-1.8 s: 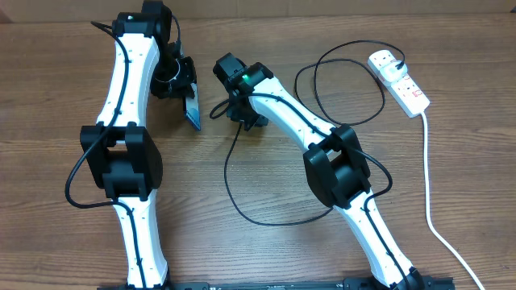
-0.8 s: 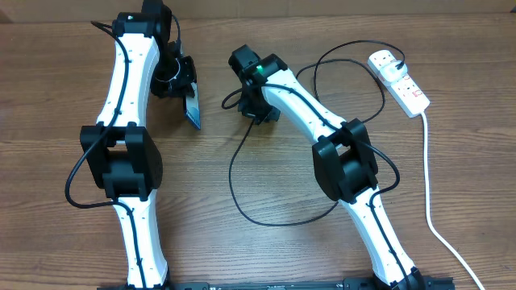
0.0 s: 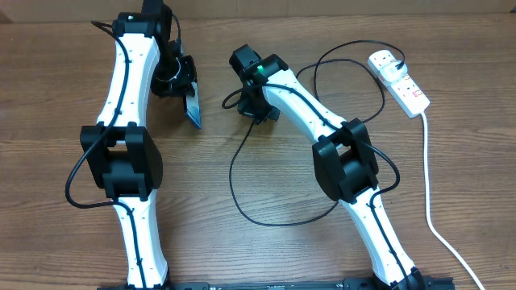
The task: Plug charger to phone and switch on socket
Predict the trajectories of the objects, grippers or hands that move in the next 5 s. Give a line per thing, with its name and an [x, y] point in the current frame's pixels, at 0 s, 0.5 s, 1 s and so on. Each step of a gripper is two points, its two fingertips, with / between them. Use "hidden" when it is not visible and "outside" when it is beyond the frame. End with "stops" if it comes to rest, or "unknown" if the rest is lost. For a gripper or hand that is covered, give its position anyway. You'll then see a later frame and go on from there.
Galaxy phone with blue screen: [192, 102] [215, 66] [223, 36] [223, 35] [214, 55] [195, 65] [175, 71] [162, 76] stops
black charger cable: [318, 131] [316, 134] [309, 130] [310, 130] [312, 133] [313, 134] [313, 134] [315, 134] [326, 133] [331, 132] [331, 132]
robot's left gripper: [191, 94]/[192, 94] [215, 63]/[215, 63] [222, 30]/[222, 30] [223, 28]/[223, 28] [214, 55]/[214, 55] [203, 61]/[203, 60] [161, 72]/[161, 72] [160, 74]/[160, 74] stops
robot's right gripper: [257, 116]/[257, 116] [243, 119]/[243, 119] [223, 113]/[223, 113] [229, 112]/[229, 112] [254, 162]/[254, 162] [250, 187]/[267, 183] [224, 191]/[248, 185] [236, 217]/[242, 215] [284, 213]/[284, 213] [280, 205]/[289, 203] [252, 156]/[267, 158]

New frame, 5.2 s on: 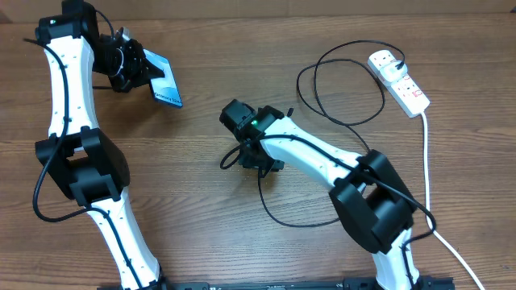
Galaxy phone with blue screen: [163, 78] [163, 78] [163, 78] [170, 78] [181, 79] [191, 79] [192, 79] [192, 79] [196, 73] [216, 47] [252, 49]
black charger cable: [331, 132] [331, 133] [345, 146] [349, 151] [349, 150] [348, 150] [348, 150] [348, 150] [347, 150] [336, 145] [328, 140]
robot's left gripper: [162, 76]/[162, 76] [162, 76]/[162, 76] [162, 76]/[162, 76] [162, 76]/[162, 76] [172, 76]/[173, 76] [191, 77]/[191, 77] [192, 77]/[192, 77] [192, 77]/[192, 77] [192, 76]/[192, 76] [219, 37]/[219, 37] [257, 44]/[257, 44]
robot's right gripper: [256, 163]/[270, 164] [264, 173]/[266, 174] [293, 212]/[293, 212] [296, 216]/[315, 215] [309, 163]/[324, 167] [312, 164]/[320, 167] [310, 163]/[317, 165] [313, 160]/[317, 161] [313, 162]/[313, 162] [273, 147]/[273, 147] [263, 134]/[263, 134]

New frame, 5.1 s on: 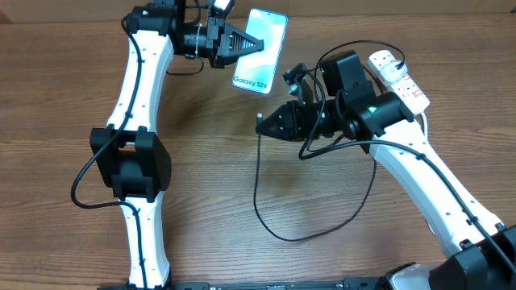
Galaxy phone with blue screen: [260, 51] [258, 49] [249, 53] [239, 57] stops
black charger cable: [327, 139] [321, 134] [329, 146] [337, 157] [338, 156] stops
robot's left gripper: [260, 45]/[260, 45] [259, 44]/[259, 44] [245, 51]/[245, 50] [241, 53]/[241, 52] stops
robot's right gripper: [258, 130]/[258, 130] [251, 118]/[251, 118] [284, 148]/[284, 148] [309, 186]/[310, 186] [302, 178]/[315, 182] [312, 168]/[341, 177] [300, 174]/[324, 185] [306, 178]/[319, 185] [308, 183]/[314, 186] [310, 185]/[310, 185] [297, 179]/[297, 179]

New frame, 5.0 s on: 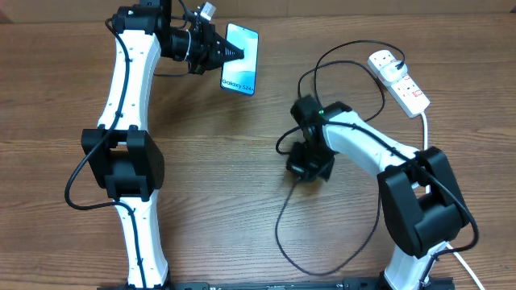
Galaxy phone with blue screen: [239, 59] [248, 46] [263, 48] stops
black charger cable: [337, 153] [330, 141] [319, 133] [317, 131] stops
robot's left gripper: [242, 54]/[242, 54] [250, 40]/[250, 40] [263, 43]/[263, 43] stops
robot's right gripper: [297, 179]/[297, 179] [268, 144]/[268, 144] [251, 121]/[251, 121] [248, 115]/[248, 115] [245, 114]/[245, 114] [245, 111]/[245, 111] [242, 111]/[242, 111] [246, 109]/[246, 109] stops

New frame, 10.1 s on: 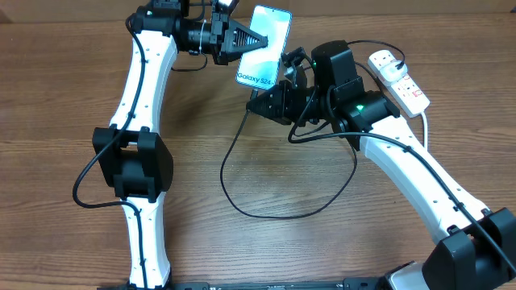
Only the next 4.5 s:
robot's right gripper: [249, 107]/[249, 107] [247, 109]/[247, 109] [246, 107]/[246, 107] [247, 106]/[247, 106] [250, 106]/[250, 106] [253, 106]/[253, 106] [254, 106]/[254, 106] [261, 101]/[261, 101] [261, 101]/[261, 101] [266, 93]/[276, 99]

